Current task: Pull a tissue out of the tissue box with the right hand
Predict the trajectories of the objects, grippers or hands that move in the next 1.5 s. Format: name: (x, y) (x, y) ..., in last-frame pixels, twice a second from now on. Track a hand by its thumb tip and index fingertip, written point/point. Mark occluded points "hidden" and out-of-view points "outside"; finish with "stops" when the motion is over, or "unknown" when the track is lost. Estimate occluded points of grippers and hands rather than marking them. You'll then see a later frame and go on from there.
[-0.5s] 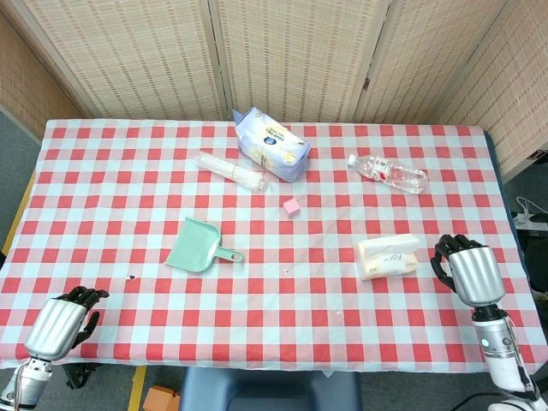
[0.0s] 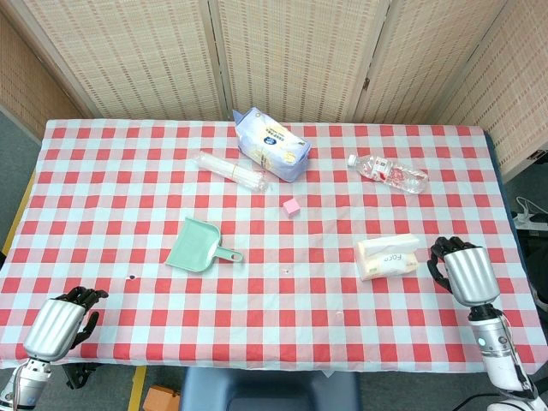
white tissue sheet: (390, 245) (390, 245) (390, 245) (388, 226)
right robot hand: (429, 261)/(433, 253) (402, 252)/(393, 222) (395, 245)/(393, 234) (403, 213)/(403, 205)

